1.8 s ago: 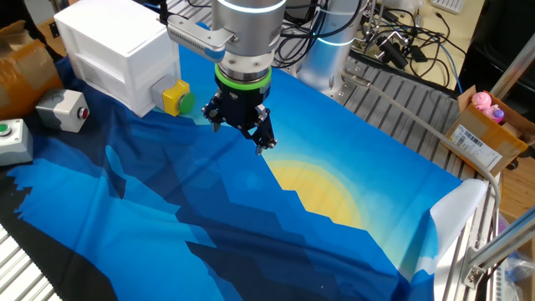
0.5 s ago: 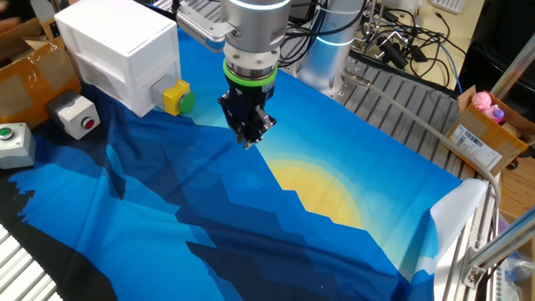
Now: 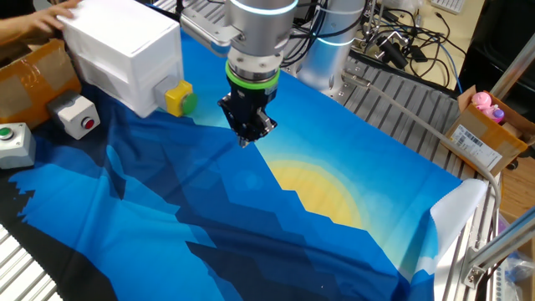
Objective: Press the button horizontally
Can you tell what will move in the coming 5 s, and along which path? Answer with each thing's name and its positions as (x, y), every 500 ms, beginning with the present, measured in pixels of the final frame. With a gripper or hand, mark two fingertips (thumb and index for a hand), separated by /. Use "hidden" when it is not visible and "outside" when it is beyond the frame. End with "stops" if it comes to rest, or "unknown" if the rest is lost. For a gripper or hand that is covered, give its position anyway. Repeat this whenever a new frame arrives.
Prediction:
white plastic drawer unit: (123, 56) (149, 65) (161, 69) (162, 69) (162, 69) (165, 69) (166, 69) (166, 69) (165, 70) (161, 71) (159, 70)
yellow box with green mushroom button: (176, 98) (209, 106) (221, 109) (221, 110) (221, 110) (223, 110) stops
taped open cardboard box: (28, 77) (28, 77) (28, 77) (28, 77) (28, 72) (54, 52) (80, 39) (91, 41) (91, 39) (87, 39) (84, 39)
human hand on the left: (64, 27)/(80, 2) (95, 26)/(108, 23) (106, 23)/(114, 33) outside (2, 84)/(7, 115) (18, 55)/(40, 84) (39, 36)/(70, 60) (60, 45)/(89, 66) (79, 53)/(112, 76) stops
human hand on the right: outside (87, 38)/(99, 52) (84, 36)/(98, 51) (66, 42)/(84, 63) (64, 43)/(78, 70) (93, 21)/(105, 41) (118, 4)/(130, 16) (130, 3)/(150, 10) (133, 4)/(156, 8) (127, 4)/(149, 8) (125, 3)/(146, 8)
gripper: (244, 144)/(244, 144) (230, 146)/(230, 146) (228, 150)/(228, 150) (227, 153)/(227, 153) (231, 152)/(231, 152) (233, 152)/(233, 152) (234, 151)/(234, 151) (238, 153)/(238, 153) (247, 154)/(247, 154) (262, 154)/(262, 154) (263, 157)/(263, 157)

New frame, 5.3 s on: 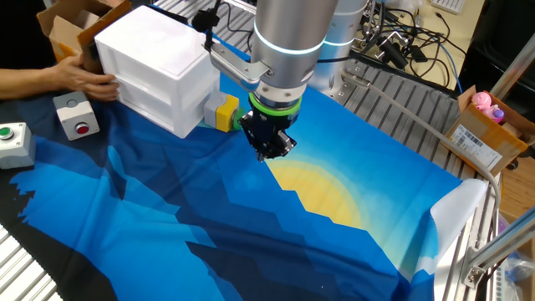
human hand on the left: (81, 56)/(115, 78) (43, 48)/(74, 66) (42, 56)/(61, 66) (44, 68)/(53, 71) (60, 85)/(70, 87) stops
human hand on the right: (125, 3)/(146, 8) (111, 2)/(134, 5) outside outside outside outside outside outside outside outside outside
gripper: (263, 158)/(263, 158) (269, 153)/(269, 153) (268, 142)/(268, 142) (264, 141)/(264, 141) (264, 141)/(264, 141) (264, 140)/(264, 140) (264, 140)/(264, 140) (264, 139)/(264, 139) (264, 137)/(264, 137) (258, 134)/(258, 134) (255, 130)/(255, 130)

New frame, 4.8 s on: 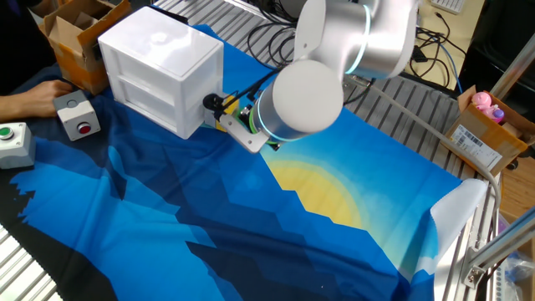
gripper: (257, 131)/(257, 131) (252, 129)/(252, 129) (248, 125)/(248, 125) (243, 123)/(243, 123) (241, 123)/(241, 123) stops

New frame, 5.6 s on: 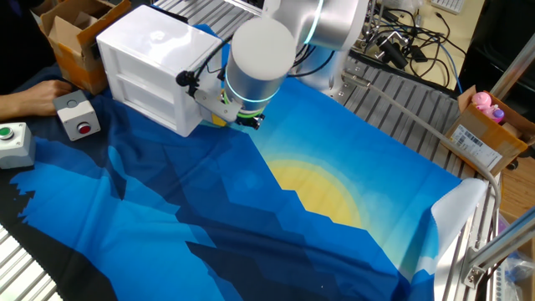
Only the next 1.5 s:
gripper: (237, 120)/(237, 120) (238, 121)/(238, 121) (237, 131)/(237, 131) (232, 135)/(232, 135)

